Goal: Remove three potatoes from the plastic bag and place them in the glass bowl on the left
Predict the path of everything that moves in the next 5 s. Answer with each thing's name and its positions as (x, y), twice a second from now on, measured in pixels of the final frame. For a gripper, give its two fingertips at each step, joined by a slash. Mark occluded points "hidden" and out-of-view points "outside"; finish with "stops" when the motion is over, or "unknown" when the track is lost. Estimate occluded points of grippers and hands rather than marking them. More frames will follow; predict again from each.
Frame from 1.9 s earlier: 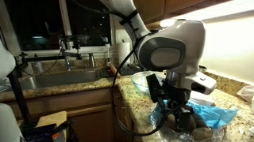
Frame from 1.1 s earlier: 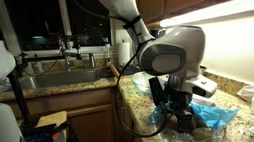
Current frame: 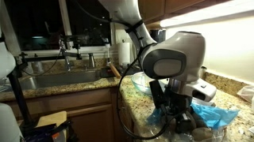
brown oval potato: (175, 123) (174, 116) (172, 109) (171, 102) (168, 93) (165, 84) (161, 78) (157, 78) (157, 81) (159, 85) (157, 86)
gripper: (178, 132)/(173, 120) (177, 130)/(173, 119) (178, 123)/(173, 112) (179, 109)/(173, 100) (178, 99)/(171, 92) (173, 88)/(166, 83) (169, 81)/(161, 77) (163, 82)/(156, 78) (164, 84)/(157, 80) (166, 86)/(158, 82) (167, 86)/(156, 80)

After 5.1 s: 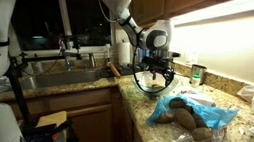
gripper: (166, 85)/(155, 80) (164, 81)/(152, 76) (164, 76)/(151, 72) (165, 76)/(151, 72) (170, 81)/(155, 76) (177, 89)/(161, 82) (184, 98)/(166, 88) (185, 112)/(167, 100) (184, 121)/(167, 107) (185, 121)/(168, 108) (181, 120)/(166, 108)

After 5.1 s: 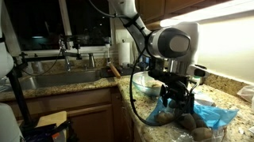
brown oval potato: (164, 117) (163, 117) (164, 117) (164, 117) (164, 117) (164, 118) (165, 119) (165, 119) (165, 120) (165, 117) (164, 111)
gripper: (180, 120)/(165, 108) (174, 117)/(160, 105) (174, 119)/(161, 107) (174, 121)/(161, 109) (176, 125)/(162, 112) (171, 123)/(160, 111) (169, 122)/(160, 113) (168, 126)/(159, 116) (167, 125)/(159, 117) (167, 123)/(160, 115) (168, 118)/(160, 110)

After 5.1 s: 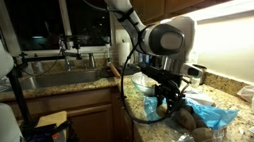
brown oval potato: (164, 110) (160, 102) (156, 93) (154, 85) (154, 78) (156, 76) (159, 77) (160, 80) (160, 81) (161, 82) (162, 85)
gripper: (168, 117)/(159, 109) (166, 106)/(158, 99) (162, 94)/(153, 90) (157, 89)/(149, 85) (159, 82)/(151, 79) (161, 78)/(153, 76) (163, 81)/(155, 79) (166, 85)/(157, 83) (165, 84)/(157, 82) (165, 84)/(156, 82) (167, 85)/(154, 81)

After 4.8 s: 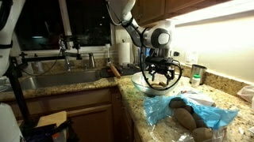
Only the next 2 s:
gripper: (167, 84)/(154, 81) (167, 83)/(153, 80) (168, 77)/(153, 74) stops

